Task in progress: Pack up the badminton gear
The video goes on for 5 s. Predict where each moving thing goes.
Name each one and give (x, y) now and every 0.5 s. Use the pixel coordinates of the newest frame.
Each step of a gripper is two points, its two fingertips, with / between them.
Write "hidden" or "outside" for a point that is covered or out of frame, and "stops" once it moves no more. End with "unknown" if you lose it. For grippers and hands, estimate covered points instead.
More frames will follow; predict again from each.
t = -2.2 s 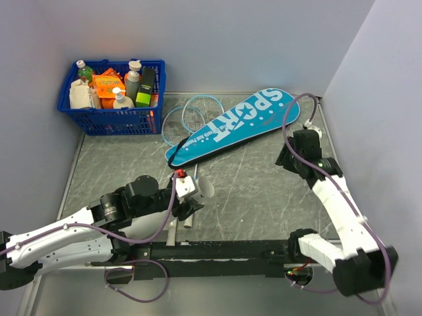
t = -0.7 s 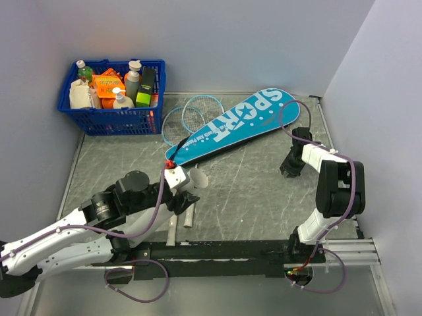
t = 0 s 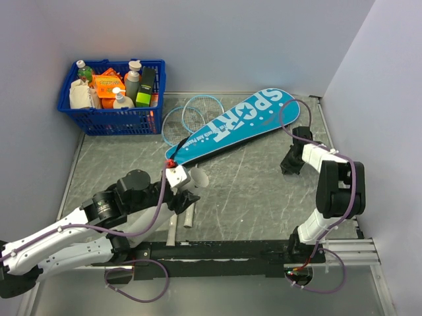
white shuttlecock tube: (162, 209) (165, 212) (169, 216) (168, 218) (167, 219) (167, 219) (167, 219) (163, 219) (158, 220) (155, 222) (154, 222)
robot's left gripper: (191, 180)/(200, 197) (199, 183)/(206, 200) (206, 192)/(210, 210) (206, 197)/(208, 216) (205, 199)/(208, 218) (205, 199)/(208, 218) (205, 198)/(207, 218) (204, 198)/(206, 218) (200, 199)/(203, 219) (198, 199)/(200, 219) (196, 196)/(199, 216)
robot's right gripper: (284, 173)/(284, 173) (261, 156)/(261, 156) (238, 169)/(238, 169) (224, 188)/(225, 188) (214, 195)/(214, 195) (211, 198)/(211, 198) (208, 202)/(208, 202) (203, 206)/(204, 202) (197, 204)/(199, 199) (197, 198)/(199, 194) (200, 198)/(200, 198)

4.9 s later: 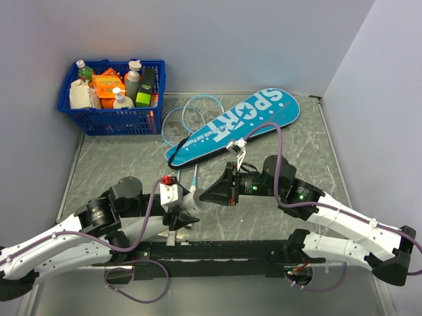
white shuttlecock tube: (154, 223) (152, 221) (152, 221) (160, 203) (138, 178) (124, 181) (101, 182) (78, 185) (65, 188) (61, 189) (60, 189)
robot's left gripper: (197, 198)/(199, 219) (194, 193)/(198, 213) (192, 193)/(197, 212) (187, 171)/(198, 186) (150, 132)/(166, 140) (121, 145)/(136, 149) (107, 148)/(129, 151) (150, 136)/(173, 143) (151, 152)/(174, 157) (140, 162)/(163, 165) (139, 162)/(162, 165)
robot's right gripper: (199, 198)/(200, 197) (200, 201)/(200, 201) (190, 201)/(190, 201) (227, 180)/(227, 180) (246, 182)/(246, 182) (244, 192)/(244, 192) (241, 196)/(248, 194) (227, 184)/(239, 182) (187, 184)/(200, 179) (169, 178)/(181, 175) (175, 181)/(182, 179)

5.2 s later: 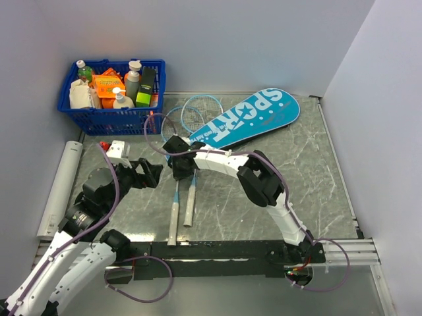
blue SPORT racket bag: (237, 126) (240, 126) (245, 126) (260, 128) (273, 135) (276, 136) (276, 136) (276, 136) (276, 135) (268, 137) (250, 140)
blue badminton racket: (179, 172) (192, 174) (208, 177) (232, 178) (249, 177) (253, 177) stops
blue badminton racket: (196, 157) (210, 158) (225, 158) (241, 155) stops
robot's right gripper: (179, 179)/(179, 179) (196, 181)/(196, 181) (212, 181)/(212, 181) (237, 180)/(237, 180) (250, 183)/(251, 184) (250, 176)/(262, 181) (269, 173)/(279, 185) (273, 162)/(280, 176) (270, 151)/(274, 163) (274, 152)/(274, 152) (266, 141)/(266, 141)

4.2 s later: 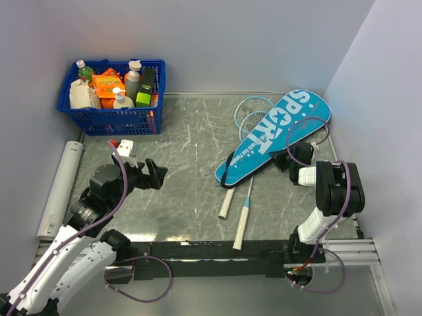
blue SPORT racket bag: (276, 135) (259, 138) (242, 141) (213, 145) (188, 157) stops
robot's left gripper: (145, 164)/(166, 168) (145, 164)/(166, 168) (146, 164)/(168, 170) (149, 164)/(170, 170) (152, 164)/(173, 169) (161, 162)/(183, 168) (184, 182)/(205, 190) (183, 188)/(203, 195) (186, 192)/(195, 195) (190, 194)/(191, 194) (190, 184)/(190, 185)
robot's right gripper: (271, 153)/(271, 155) (276, 145)/(276, 145) (244, 142)/(244, 142) (208, 152)/(208, 152) (187, 164)/(197, 169) (213, 157)/(228, 163) (236, 175)/(253, 179) (239, 182)/(256, 187) (239, 185)/(254, 189) (238, 186)/(253, 190) (246, 176)/(261, 182)

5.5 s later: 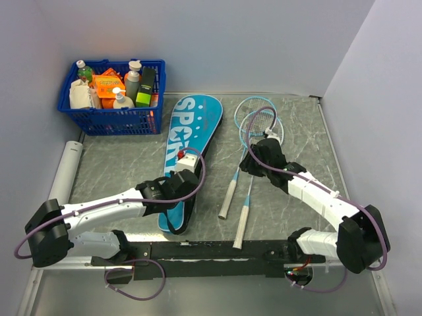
blue badminton racket: (253, 176) (253, 176) (253, 176) (253, 176) (253, 176) (253, 176) (253, 176) (250, 179) (248, 182) (244, 194) (236, 208)
robot's left gripper: (187, 187)/(187, 187) (191, 187)/(192, 187) (192, 186)/(193, 186) (191, 187)/(191, 187) (185, 186)/(185, 186) (186, 185)/(186, 185) (186, 182)/(186, 182) (185, 182)/(185, 182) (184, 181)/(184, 181) (183, 180)/(183, 180) (186, 175)/(186, 175)
robot's right gripper: (240, 165)/(247, 167) (208, 175)/(208, 175) (196, 182)/(196, 182) (193, 168)/(193, 168) (203, 165)/(203, 165) (233, 153)/(241, 156) (247, 171)/(257, 174) (252, 174)/(252, 174) (254, 173)/(254, 173) (245, 189)/(245, 189) (242, 213)/(242, 213)

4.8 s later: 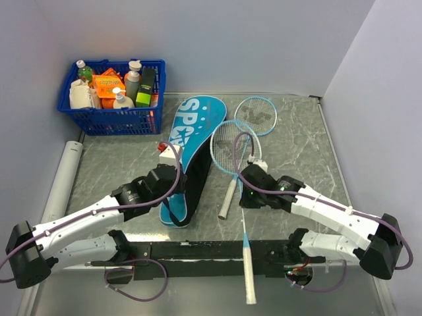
blue badminton racket: (242, 208) (228, 208) (214, 207) (200, 183) (197, 170) (196, 167) (196, 167) (196, 167) (196, 166) (194, 161) (193, 160)
robot's left gripper: (185, 176)/(185, 176) (186, 174)/(186, 174) (187, 179)/(187, 179) (189, 187)/(189, 187) (189, 189)/(190, 189) (191, 190)/(191, 190) (190, 188)/(191, 188) (190, 187)/(190, 187) (190, 187)/(190, 187) (190, 192)/(190, 192) (191, 191)/(191, 191)
robot's right gripper: (242, 203)/(242, 203) (239, 218)/(239, 218) (210, 207)/(210, 207) (199, 180)/(199, 180) (190, 159)/(195, 160) (207, 178)/(219, 178) (204, 208)/(215, 207) (199, 218)/(211, 217) (203, 221)/(208, 220) (198, 209)/(204, 209) (195, 209)/(200, 209)

